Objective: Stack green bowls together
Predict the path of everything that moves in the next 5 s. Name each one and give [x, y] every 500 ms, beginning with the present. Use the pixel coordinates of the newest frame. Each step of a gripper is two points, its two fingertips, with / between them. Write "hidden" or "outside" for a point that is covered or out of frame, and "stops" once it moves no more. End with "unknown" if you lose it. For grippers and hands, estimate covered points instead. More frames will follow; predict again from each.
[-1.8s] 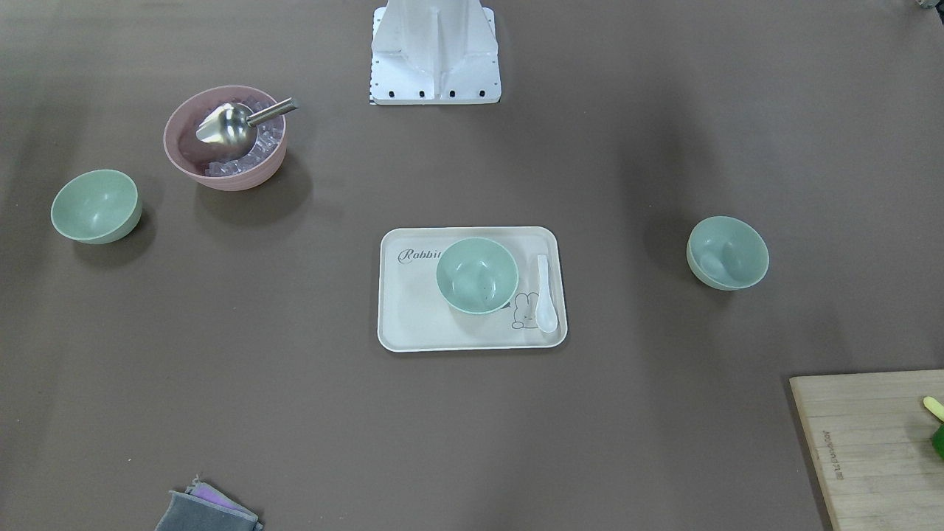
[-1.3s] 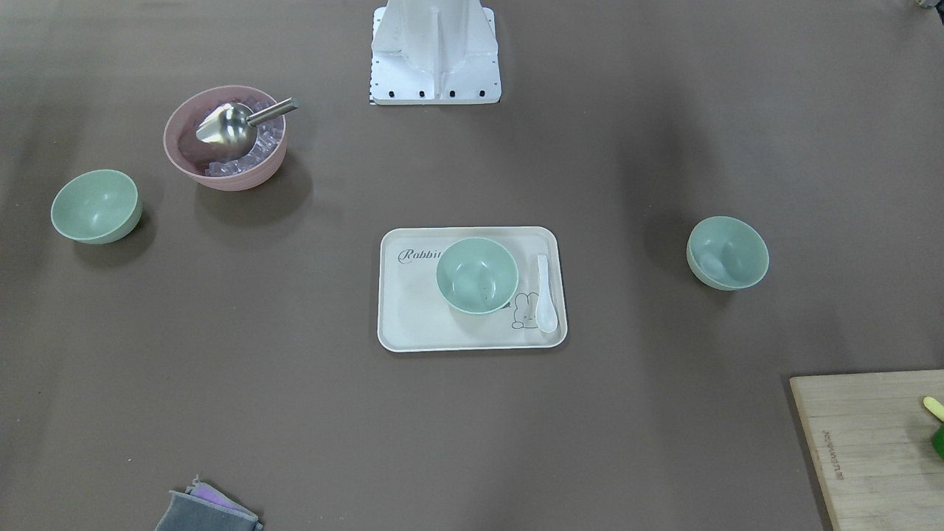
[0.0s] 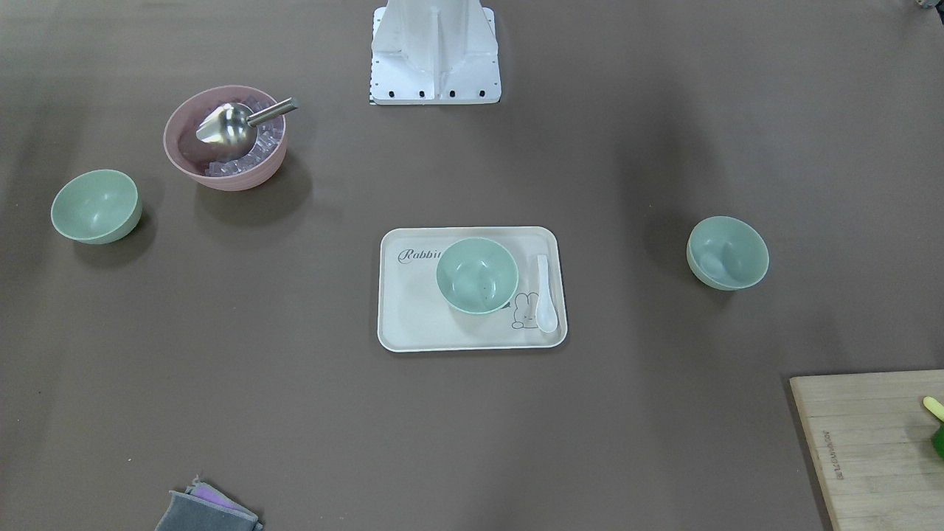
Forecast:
robot's left gripper: outside outside outside outside outside/[934, 196] [908, 215]/[864, 218] [853, 226]/[807, 228] [833, 237]/[785, 239] [827, 245]/[777, 248] [827, 248]/[778, 251] [829, 252]/[779, 256]
robot's right gripper: outside outside outside outside outside outside [65, 236]/[13, 248] [84, 206]/[31, 220] [85, 206]/[32, 219] [85, 216]/[39, 226] [81, 221]/[58, 226]

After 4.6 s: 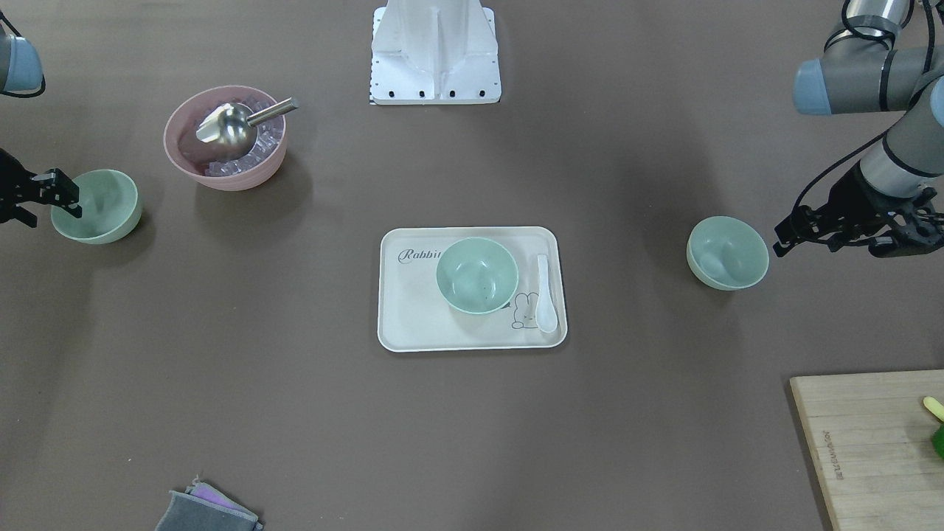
green bowl: [96, 207] [99, 208] [101, 209] [102, 217] [102, 227] [119, 242] [158, 255] [208, 257] [253, 257] [290, 254] [359, 253]
green bowl: [727, 252] [727, 252] [727, 252] [724, 252] [720, 252] [699, 254] [638, 256] [540, 256] [483, 259] [480, 269] [479, 271]
robot's left gripper: [828, 249]/[778, 252] [829, 253]/[780, 258] [819, 257]/[772, 262] [784, 252]/[741, 254] [764, 251]/[745, 252] [739, 248]/[737, 248] [662, 257]/[660, 257] [551, 250]/[550, 250] [518, 249]/[516, 249] [524, 258]/[499, 258] [591, 250]/[539, 249]
robot's right gripper: [86, 217]/[42, 227] [77, 221]/[68, 223] [80, 220]/[78, 221] [70, 237]/[68, 237] [72, 242]/[69, 243] [86, 254]/[83, 254] [132, 268]/[129, 268] [187, 269]/[185, 269] [218, 266]/[216, 266] [244, 263]/[242, 263] [338, 256]/[335, 256]

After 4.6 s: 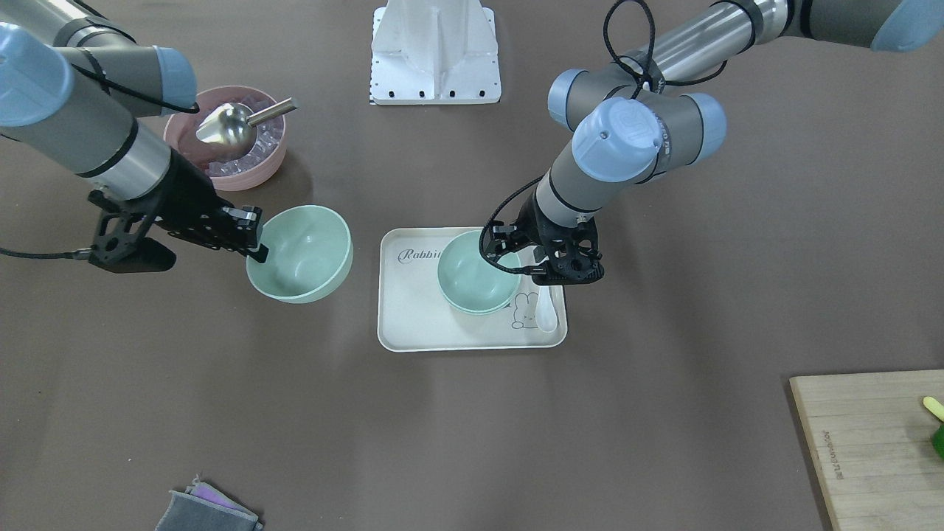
green bowl: [299, 254] [380, 253] [460, 252] [480, 258] [478, 268] stops
robot's left gripper: [531, 258]/[497, 258] [624, 246]/[573, 243] [711, 242]/[662, 236] [722, 240]/[673, 234] [726, 239]/[677, 233] [761, 243]/[710, 238] [900, 249]/[842, 239] outside/[925, 207] outside outside outside
robot's right gripper: [265, 262]/[262, 262] [360, 255]/[358, 255] [439, 254]/[436, 254] [450, 256]/[447, 256] [460, 261]/[428, 259] [331, 290]/[277, 286] [58, 315]/outside outside outside outside outside

